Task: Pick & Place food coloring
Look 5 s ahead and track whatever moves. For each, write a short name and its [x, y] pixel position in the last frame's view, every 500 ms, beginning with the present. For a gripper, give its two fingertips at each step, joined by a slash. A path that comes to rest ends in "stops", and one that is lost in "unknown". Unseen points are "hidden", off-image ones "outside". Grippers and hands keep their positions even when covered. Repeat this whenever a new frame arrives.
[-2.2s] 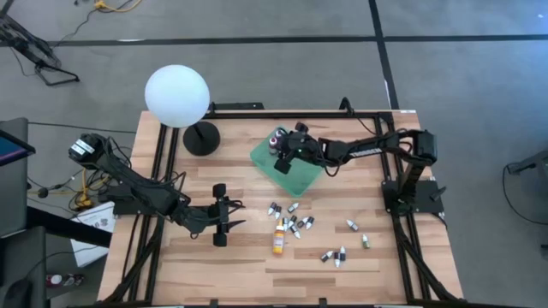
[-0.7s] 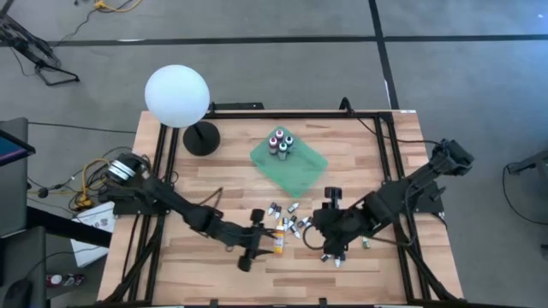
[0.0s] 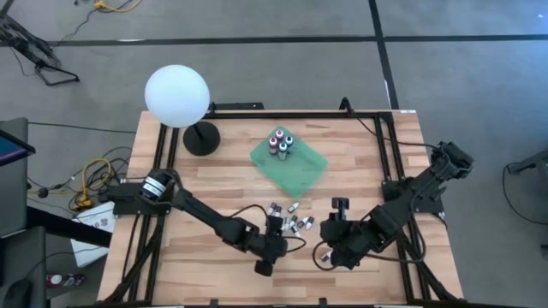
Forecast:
robot's left gripper: [285, 242]/[283, 253] [280, 236]/[278, 247] [275, 228]/[277, 239] [267, 220]/[270, 235] [268, 222]/[266, 237] [255, 221]/[252, 232] [258, 224]/[256, 235] [260, 221]/[258, 232] [264, 222]/[262, 231] [265, 220]/[261, 233] [283, 234]/[277, 248]

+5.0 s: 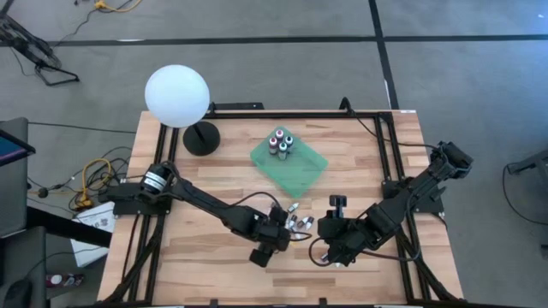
robot's left gripper: [283, 234]/[277, 248] [286, 236]/[280, 249] [279, 230]/[274, 242] [274, 224]/[272, 236] [267, 220]/[266, 233] [265, 222]/[263, 232] [258, 223]/[257, 232] [252, 223]/[251, 231] [253, 219]/[252, 232] [268, 223]/[264, 236] [273, 224]/[270, 237]

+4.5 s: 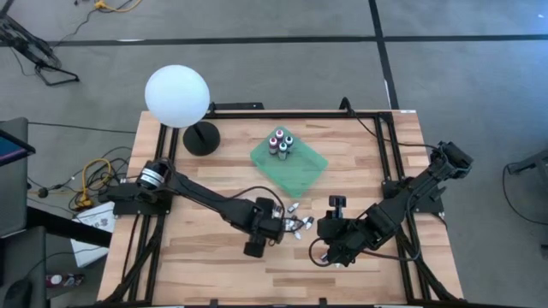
large yellow food coloring bottle: hidden hidden [259, 228] [259, 227] [259, 227] [257, 227] [252, 226] [251, 226] stops
robot's left gripper: [268, 223]/[264, 236] [273, 224]/[270, 237] [270, 222]/[268, 235] [262, 219]/[260, 231] [267, 220]/[264, 233] [267, 223]/[266, 231] [259, 222]/[258, 229] [258, 220]/[256, 230] [257, 219]/[256, 227] stops

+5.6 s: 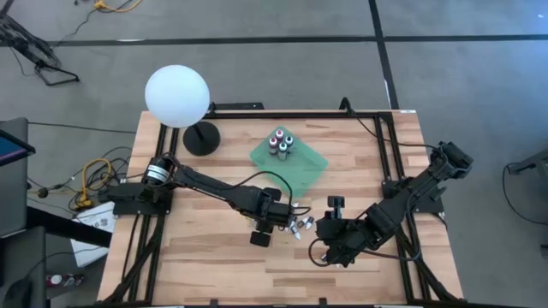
large yellow food coloring bottle: hidden hidden hidden [268, 181] [262, 169] [257, 156] [262, 149] [264, 145] stops
robot's left gripper: [272, 218]/[271, 225] [282, 206]/[280, 214] [285, 190]/[284, 198] [278, 181]/[278, 189] [260, 158]/[262, 166] [259, 149]/[263, 156] [267, 143]/[271, 149] [265, 138]/[269, 142] stops

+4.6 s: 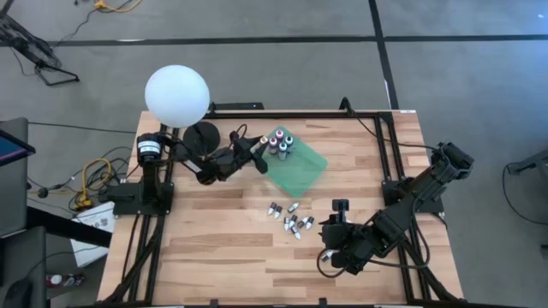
robot's left gripper: [264, 137]/[269, 141] [269, 138]/[273, 142] [268, 137]/[273, 142] [268, 137]/[273, 142] [266, 137]/[273, 143] [269, 138]/[276, 145] [262, 139]/[269, 147] [247, 171]/[250, 181] [236, 193]/[237, 205] [238, 191]/[240, 202] [242, 220]/[239, 231]
robot's right gripper: [319, 232]/[320, 224] [319, 232]/[320, 224] [320, 233]/[320, 225] [319, 232]/[319, 224] [319, 232]/[319, 224] [319, 232]/[319, 224] [316, 225]/[317, 217] [315, 217]/[315, 210] [310, 206]/[312, 199] [323, 196]/[326, 190] [338, 224]/[340, 216]

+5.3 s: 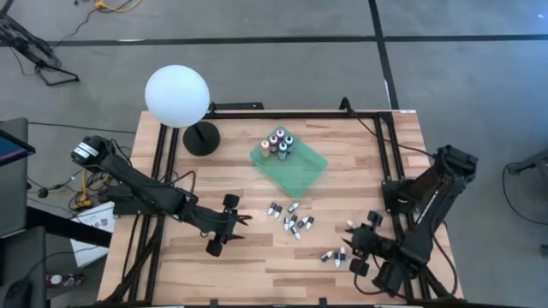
small white-capped food coloring bottle: [352, 225] [352, 225] hidden hidden hidden hidden hidden [317, 217] [310, 204] [302, 187] [297, 182]
robot's left gripper: [248, 226]/[244, 237] [250, 222]/[247, 233] [250, 222]/[247, 234] [250, 222]/[247, 233] [250, 222]/[247, 233] [249, 222]/[246, 233] [249, 221]/[246, 232] [249, 218]/[246, 229] [249, 217]/[247, 228] [250, 213]/[248, 225] [253, 208]/[253, 219]
robot's right gripper: [343, 238]/[345, 231] [353, 232]/[357, 226] [351, 222]/[356, 217] [352, 225]/[357, 220] [350, 230]/[356, 222] [350, 229]/[353, 225] [339, 229]/[341, 226] [315, 220]/[317, 217] [296, 193]/[298, 189] [294, 182]/[296, 178] [292, 185]/[295, 177]

